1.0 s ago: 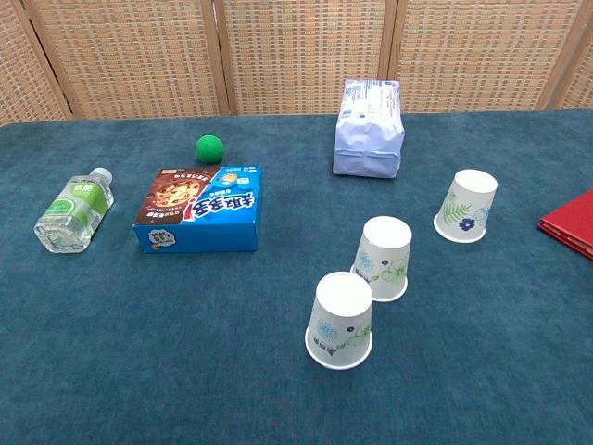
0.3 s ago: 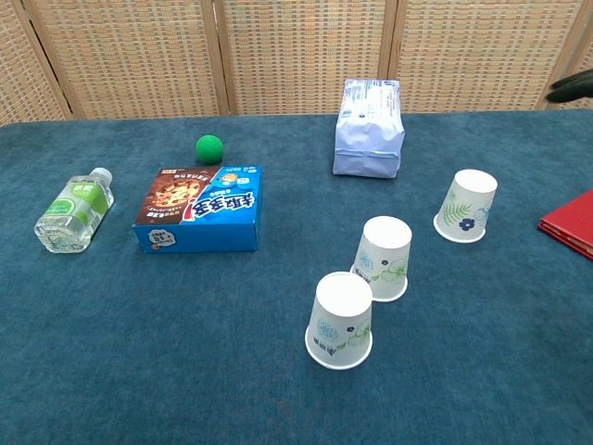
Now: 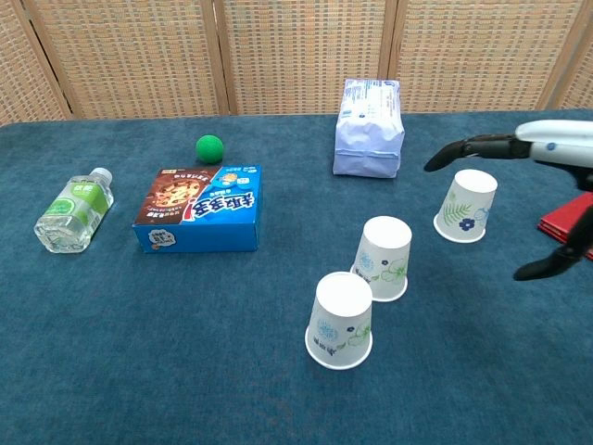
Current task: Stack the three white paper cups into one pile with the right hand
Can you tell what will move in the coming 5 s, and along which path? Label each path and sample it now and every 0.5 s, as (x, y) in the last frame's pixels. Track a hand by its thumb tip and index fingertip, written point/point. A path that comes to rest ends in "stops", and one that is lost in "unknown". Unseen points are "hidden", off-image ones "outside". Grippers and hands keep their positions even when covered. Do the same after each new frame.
white paper cup with flower print: (382, 259) (382, 259) (382, 259) (379, 248) (399, 150) (468, 120) (488, 138) (487, 150) (482, 165) (468, 198) (467, 202)
five-fingered robot hand: (514, 276)/(424, 169) (413, 278)/(351, 205) (394, 273)/(361, 231) (388, 258)/(365, 216) (411, 161)/(388, 117) (477, 127)/(460, 85) (496, 146)/(476, 107) (494, 157)/(477, 119) (494, 164)/(472, 121) (500, 181)/(452, 107) (487, 237)/(398, 146)

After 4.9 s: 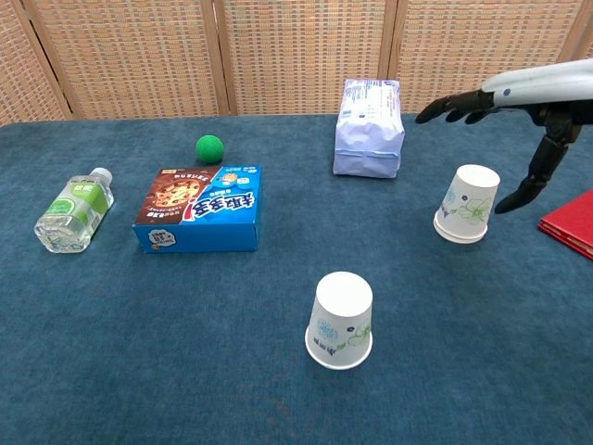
white paper cup with flower print: (340, 321) (340, 321) (340, 321) (346, 324) (352, 293) (389, 165) (468, 124) (480, 141) (487, 144) (491, 149) (487, 153)
five-fingered robot hand: (495, 210)/(416, 121) (456, 341)/(326, 242) (399, 372)/(286, 283) (384, 352)/(312, 299) (371, 307)/(331, 268) (404, 177)/(374, 136) (478, 131)/(458, 94) (489, 146)/(468, 113) (495, 149)/(476, 116) (501, 154)/(480, 121) (501, 155)/(474, 126)

